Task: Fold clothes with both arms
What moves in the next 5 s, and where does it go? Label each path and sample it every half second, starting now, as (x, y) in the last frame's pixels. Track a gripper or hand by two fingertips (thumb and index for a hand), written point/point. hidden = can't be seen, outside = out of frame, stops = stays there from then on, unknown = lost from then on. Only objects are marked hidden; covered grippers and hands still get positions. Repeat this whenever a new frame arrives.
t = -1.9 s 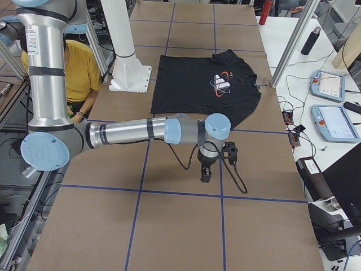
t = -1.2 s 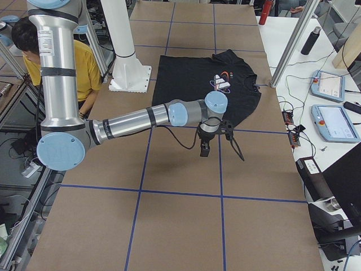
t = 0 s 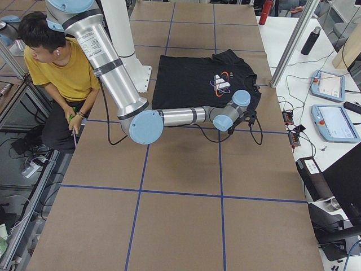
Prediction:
robot's left gripper: outside outside outside outside outside outside outside/(209, 1) (228, 16)/(225, 19) (235, 36)/(231, 40) (234, 45)/(231, 48) (232, 48)/(229, 51)
robot's right gripper: (233, 120)/(229, 132) (230, 123)/(227, 133) (229, 126)/(229, 128) (232, 120)/(232, 121) (229, 99)/(229, 100) (229, 93)/(229, 94) (229, 87)/(227, 92) (221, 87)/(218, 99) (212, 88)/(209, 101) stops

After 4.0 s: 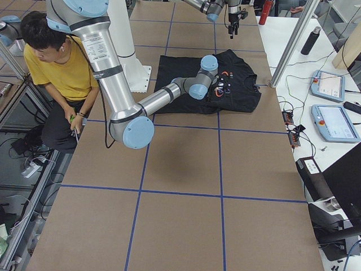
robot's left gripper: (235, 36)/(231, 39) (235, 45)/(231, 48) (232, 48)/(229, 51) (231, 50)/(228, 52) (230, 51)/(228, 52) (229, 51)/(229, 51) (230, 50)/(230, 50) (231, 57)/(231, 57) (233, 62)/(233, 62) (231, 65)/(232, 66) (226, 59)/(226, 61)
robot's right gripper: (212, 88)/(209, 101) (212, 89)/(208, 102) (211, 90)/(208, 102) (211, 89)/(208, 102) (211, 89)/(208, 102) (211, 89)/(208, 102) (211, 89)/(208, 102) (211, 90)/(208, 102) (211, 91)/(208, 103) (211, 91)/(208, 103) (207, 87)/(201, 98)

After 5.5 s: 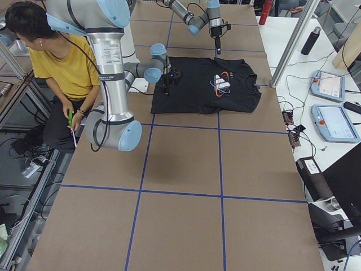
hand on the left: (73, 112)/(69, 118) (67, 105)/(63, 111) (61, 98)/(58, 103) (56, 93)/(54, 98) (54, 93)/(51, 97) (51, 93)/(49, 97) (56, 86)/(54, 90) (56, 82)/(54, 87) (53, 82)/(50, 87) stops
hand on the right: (69, 126)/(73, 132) (70, 122)/(73, 127) (70, 118)/(72, 123) (70, 115)/(72, 120) (70, 115)/(72, 120) (69, 115)/(72, 120) outside outside outside outside outside
robot's left gripper: (218, 55)/(219, 55) (213, 50)/(213, 51) (211, 51)/(211, 51) (211, 51)/(211, 51) (211, 51)/(211, 51) (210, 50)/(211, 51) (193, 49)/(194, 49) (172, 46)/(173, 48) (162, 52)/(164, 55) (160, 54)/(162, 58) (161, 56)/(162, 58)
robot's right gripper: (177, 86)/(169, 96) (163, 98)/(155, 107) (159, 103)/(151, 112) (156, 108)/(149, 116) (155, 111)/(150, 116) (152, 111)/(152, 112) (150, 108)/(150, 108) stops

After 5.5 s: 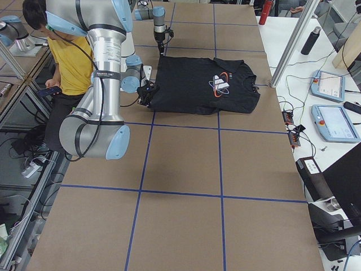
black printed T-shirt: (204, 86) (204, 85) (200, 84) (201, 83) (209, 84) (216, 85) (218, 85) (220, 84) stops
robot's left gripper: (161, 56)/(162, 58) (161, 57)/(161, 57) (157, 50)/(157, 50) (158, 39)/(158, 39) (178, 35)/(178, 35) (202, 37)/(202, 37) (216, 40)/(216, 40) (226, 43)/(226, 43) (230, 48)/(230, 48) (231, 50)/(233, 50) (231, 48)/(235, 50)
robot's right gripper: (149, 108)/(149, 108) (149, 107)/(149, 107) (147, 102)/(147, 102) (146, 93)/(146, 93) (165, 88)/(165, 88) (193, 89)/(193, 89) (212, 94)/(212, 94) (224, 100)/(224, 100) (229, 104)/(229, 104) (231, 108)/(231, 108) (232, 101)/(227, 106)

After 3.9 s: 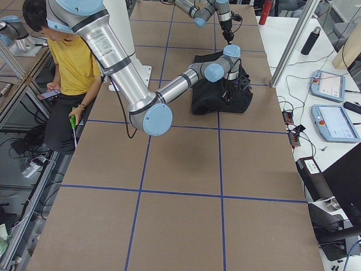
black printed T-shirt: (221, 84) (221, 85) (222, 86) (222, 86) (222, 86) (222, 86) (221, 86) (219, 87) (218, 88) (206, 91) (200, 91)
hand on the left: (50, 86)/(47, 91) (50, 87)/(47, 91) (49, 87)/(47, 92) (48, 87)/(46, 92) (48, 88)/(45, 93) (48, 88)/(46, 93) (47, 88)/(45, 93) (45, 89)/(43, 94) (44, 89)/(41, 94) (48, 88)/(46, 93) (49, 88)/(47, 93)
robot's left gripper: (229, 47)/(229, 47) (232, 50)/(232, 50) (231, 49)/(234, 50) (231, 48)/(235, 50) (232, 47)/(236, 48) (233, 46)/(237, 47) (233, 45)/(237, 46) (233, 45)/(237, 46) (233, 45)/(237, 46) (233, 44)/(237, 46) (228, 41)/(232, 42)
robot's right gripper: (228, 103)/(228, 103) (230, 107)/(230, 107) (233, 105)/(230, 108) (216, 99)/(210, 105) (201, 102)/(194, 109) (198, 104)/(192, 111) (196, 108)/(193, 111) (194, 107)/(194, 107) (187, 104)/(187, 104) (168, 95)/(167, 95) (145, 90)/(141, 92)

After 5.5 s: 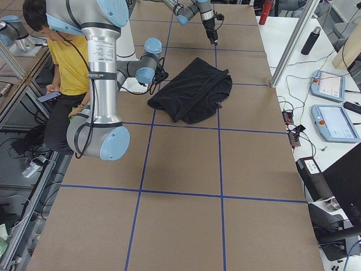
black printed T-shirt: (194, 92) (194, 92) (194, 92) (196, 91) (198, 89) (202, 87) (210, 87) (218, 86) stops
robot's left gripper: (212, 45)/(216, 46) (196, 54)/(199, 56) (194, 59)/(197, 61) (195, 60)/(197, 62) (201, 58)/(201, 59) (223, 56)/(223, 56) (244, 63)/(245, 63) (253, 63)/(253, 63) (257, 57)/(259, 58) (246, 48)/(248, 51) (238, 44)/(240, 47)
robot's right gripper: (155, 78)/(144, 85) (168, 75)/(157, 83) (170, 77)/(159, 85) (170, 78)/(159, 86) (170, 78)/(159, 86) (173, 77)/(162, 85) (178, 76)/(167, 85) (180, 76)/(169, 85) (179, 78)/(169, 88) (175, 79)/(171, 89) (177, 82)/(179, 89)

